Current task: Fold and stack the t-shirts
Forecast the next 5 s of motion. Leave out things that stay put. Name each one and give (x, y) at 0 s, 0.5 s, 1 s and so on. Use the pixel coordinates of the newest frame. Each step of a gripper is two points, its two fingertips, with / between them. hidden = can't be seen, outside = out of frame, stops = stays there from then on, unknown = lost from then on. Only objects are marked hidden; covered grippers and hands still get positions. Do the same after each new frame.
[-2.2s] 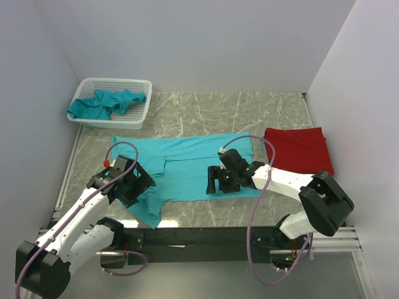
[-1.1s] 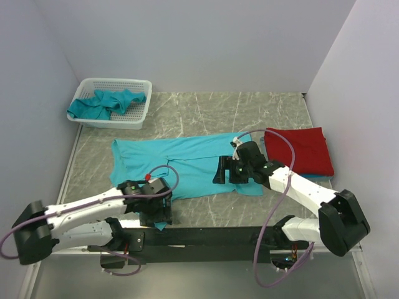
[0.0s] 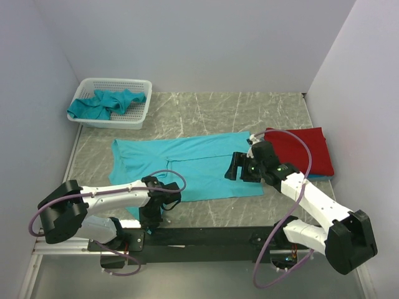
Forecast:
turquoise t-shirt: (181, 170) (181, 170) (181, 170) (181, 170) (181, 170) (181, 170) (180, 168) (179, 166) (178, 162) stops
robot's left gripper: (146, 230)/(150, 229) (149, 235)/(149, 234) (143, 218)/(143, 218) (140, 212)/(140, 212) (142, 209)/(142, 209) (145, 203)/(145, 203) (144, 189)/(144, 189) (138, 172)/(138, 172) (133, 165)/(133, 165) (133, 158)/(133, 158) (130, 153)/(131, 153)
robot's right gripper: (225, 176)/(241, 177) (226, 177)/(242, 179) (237, 179)/(253, 184) (249, 185)/(263, 195) (254, 188)/(260, 193) (258, 191)/(258, 191) (256, 180)/(256, 180) (255, 168)/(255, 168) (255, 159)/(255, 159) (254, 156)/(254, 156) (254, 153)/(254, 153)

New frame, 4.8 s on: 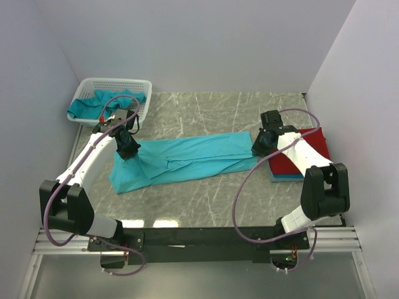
robot's left gripper: (133, 156)/(133, 156) (131, 153)/(131, 153) (132, 152)/(132, 152) (133, 151)/(133, 151) (125, 152)/(139, 137) (113, 186)/(123, 166) (118, 190)/(127, 170) stops
robot's right gripper: (254, 154)/(254, 154) (252, 151)/(252, 151) (246, 144)/(256, 148) (207, 152)/(218, 151) (186, 165)/(196, 159) (149, 171)/(157, 162) (147, 172)/(153, 164) (153, 165)/(153, 165) (154, 160)/(154, 160) (159, 150)/(159, 150) (161, 144)/(167, 140)

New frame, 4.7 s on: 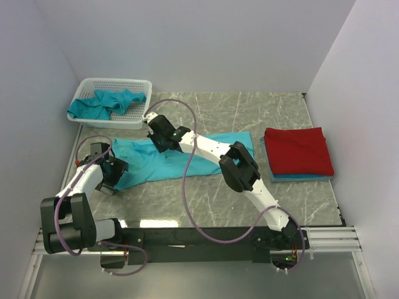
turquoise t-shirt: (178, 159) (178, 159) (178, 159) (178, 159) (178, 159) (178, 159) (178, 159) (183, 161) (195, 166) (208, 168) (214, 168)
robot's left gripper: (116, 190)/(126, 171) (115, 191)/(125, 171) (108, 181)/(117, 160) (141, 166)/(155, 150) (146, 164)/(160, 149) (143, 164)/(155, 149) (143, 164)/(156, 149) (146, 163)/(160, 149) (167, 157)/(183, 147) (197, 140)/(215, 135) (204, 126)/(221, 124)
robot's right gripper: (159, 146)/(159, 146) (165, 144)/(175, 138) (188, 141)/(203, 136) (218, 159)/(234, 157) (228, 153)/(244, 154) (234, 142)/(250, 145) (226, 132)/(241, 134) (223, 145)/(238, 147) (232, 176)/(248, 180) (219, 202)/(235, 203) (207, 215)/(223, 213)

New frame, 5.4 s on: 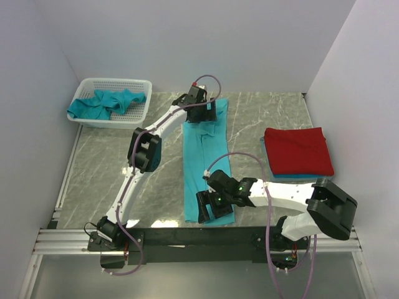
turquoise t-shirt: (207, 166) (206, 159) (206, 159) (206, 159) (206, 159) (206, 159) (206, 159) (205, 160) (204, 157) (204, 145) (204, 140)
robot's left gripper: (199, 122)/(215, 120) (198, 117)/(215, 115) (186, 92)/(205, 88) (174, 179)/(194, 174) (176, 210)/(196, 207) (185, 213)/(191, 212) (189, 214)/(189, 214) (187, 218)/(187, 218) (189, 210)/(189, 210) (191, 175)/(191, 175) (188, 156)/(188, 156)
robot's right gripper: (199, 222)/(214, 217) (195, 195)/(212, 191) (225, 162)/(245, 164) (227, 184)/(245, 187) (222, 206)/(239, 207) (220, 211)/(236, 213) (222, 213)/(231, 215) (228, 220)/(228, 220) (223, 205)/(223, 205) (221, 174)/(221, 174) (220, 153)/(220, 153)

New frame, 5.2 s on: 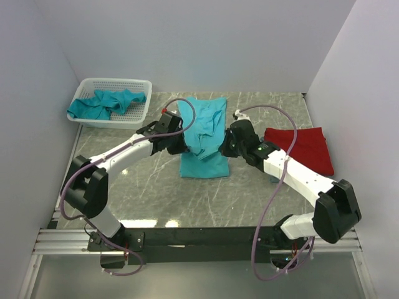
turquoise t-shirt: (204, 138) (204, 137) (203, 136) (203, 136) (203, 136) (203, 136) (203, 136) (203, 136) (205, 142) (207, 154) (202, 172)
robot's left gripper: (188, 151)/(188, 151) (186, 144)/(186, 144) (185, 142)/(185, 142) (184, 143)/(189, 142) (178, 141)/(195, 135) (174, 164)/(192, 158) (175, 173)/(189, 168) (182, 171)/(184, 171) (184, 171)/(184, 171) (184, 191)/(184, 191) (174, 213)/(174, 213)
robot's right gripper: (220, 149)/(220, 149) (219, 141)/(219, 141) (219, 138)/(219, 138) (218, 138)/(219, 138) (214, 136)/(226, 139) (221, 157)/(236, 161) (220, 165)/(234, 169) (221, 168)/(231, 171) (225, 172)/(225, 172) (225, 196)/(225, 196) (225, 213)/(225, 213)

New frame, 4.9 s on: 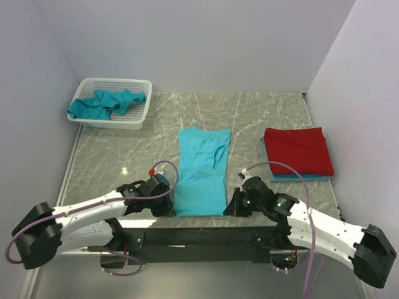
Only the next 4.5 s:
turquoise t-shirt: (202, 173) (203, 165) (203, 159) (204, 155) (204, 153) (204, 150) (204, 147) (204, 144) stops
robot's left gripper: (174, 213)/(174, 213) (176, 200)/(176, 200) (177, 175)/(178, 175) (178, 158)/(178, 158) (178, 144)/(178, 144) (179, 134)/(179, 134) (180, 127)/(180, 127) (180, 124)/(180, 124) (179, 124)/(184, 122) (168, 125)/(185, 118)
robot's right gripper: (225, 213)/(225, 213) (228, 195)/(228, 195) (230, 176)/(230, 176) (230, 162)/(230, 162) (230, 148)/(230, 148) (229, 136)/(229, 136) (228, 129)/(228, 129) (226, 125)/(226, 125) (225, 123)/(229, 125) (224, 122)/(238, 128)

